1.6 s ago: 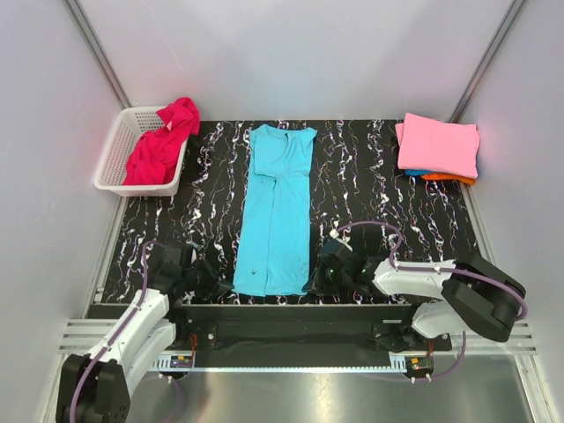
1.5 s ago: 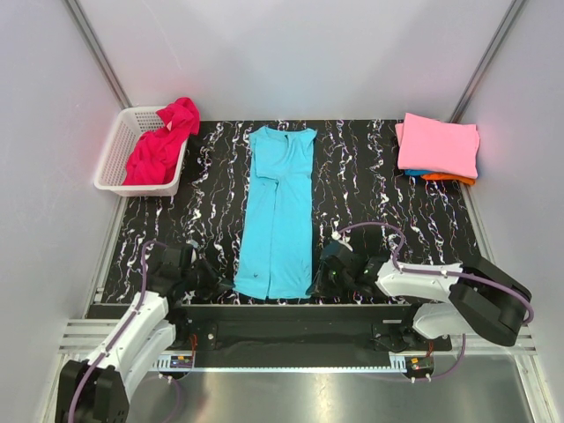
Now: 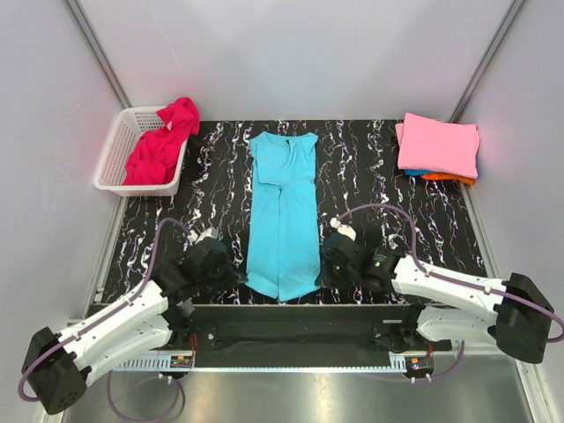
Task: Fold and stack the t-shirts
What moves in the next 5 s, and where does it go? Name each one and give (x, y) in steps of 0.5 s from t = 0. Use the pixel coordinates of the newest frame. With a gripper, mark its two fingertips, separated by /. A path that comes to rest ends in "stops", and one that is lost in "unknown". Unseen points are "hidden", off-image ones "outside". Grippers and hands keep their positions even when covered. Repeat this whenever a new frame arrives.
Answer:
turquoise t-shirt: (284, 218) (284, 202) (287, 193) (287, 187) (287, 185) stops
robot's left gripper: (246, 278)/(246, 278) (254, 242)/(254, 242) (262, 207)/(262, 207) (254, 188)/(254, 188) (251, 168)/(254, 166) (252, 171)/(254, 170) (272, 201)/(272, 201) (275, 186)/(275, 186) (254, 182)/(254, 182) (229, 190)/(235, 188) (241, 243)/(254, 233)
robot's right gripper: (317, 283)/(317, 283) (315, 249)/(315, 249) (320, 204)/(320, 204) (315, 186)/(317, 186) (319, 160)/(335, 161) (324, 178)/(334, 179) (314, 192)/(314, 192) (305, 193)/(305, 193) (308, 178)/(308, 178) (315, 180)/(338, 182) (326, 220)/(341, 223)

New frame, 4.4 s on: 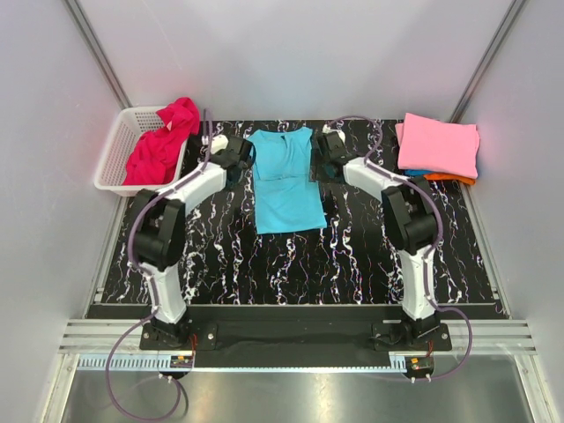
turquoise t-shirt: (286, 182) (286, 182) (286, 182) (286, 182) (289, 187) (295, 204) (293, 222) (295, 218) (295, 212) (295, 209) (293, 207)
robot's left gripper: (231, 186)/(233, 186) (238, 243)/(251, 233) (252, 239)/(262, 228) (257, 232)/(260, 229) (260, 229)/(260, 229) (262, 256)/(262, 256) (254, 272)/(254, 272) (250, 249)/(250, 249) (242, 221)/(242, 221) (252, 191)/(252, 191) (255, 182)/(255, 182)
robot's right gripper: (314, 178)/(332, 179) (325, 217)/(343, 220) (320, 224)/(332, 227) (317, 224)/(328, 227) (321, 229)/(321, 229) (335, 252)/(335, 252) (334, 272)/(334, 272) (339, 252)/(339, 252) (331, 222)/(331, 222) (334, 191)/(334, 191) (326, 185)/(326, 185)

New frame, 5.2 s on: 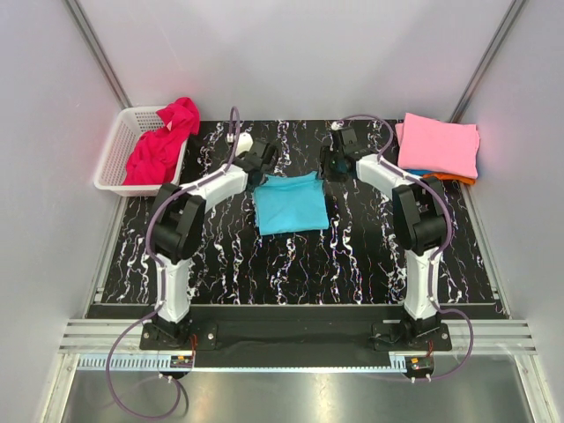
turquoise t-shirt: (291, 204) (291, 204) (291, 204) (291, 204) (287, 204) (313, 218) (358, 233) (399, 226) (429, 216) (450, 212) (454, 212)
robot's left gripper: (247, 181)/(254, 179) (232, 172)/(249, 165) (250, 201)/(267, 193) (238, 192)/(256, 184) (226, 199)/(245, 191) (218, 211)/(238, 203) (215, 212)/(236, 204) (214, 213)/(236, 205) (217, 210)/(239, 203) (216, 205)/(239, 198) (216, 205)/(240, 198)
robot's right gripper: (317, 177)/(329, 179) (319, 175)/(337, 177) (313, 192)/(329, 194) (310, 195)/(320, 197) (309, 198)/(309, 198) (341, 215)/(341, 215) (387, 234)/(387, 234) (427, 224)/(427, 224) (461, 212)/(461, 212) (480, 210)/(480, 210) (470, 205)/(485, 210)

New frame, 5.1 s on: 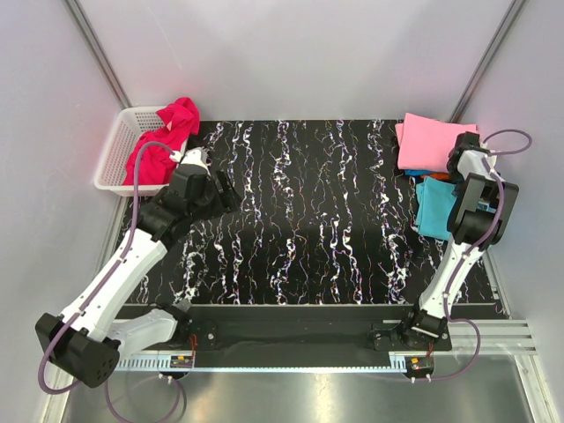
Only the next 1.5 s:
robot's right gripper: (470, 202)/(485, 208) (461, 177)/(478, 183) (395, 187)/(411, 191) (317, 211)/(335, 211)

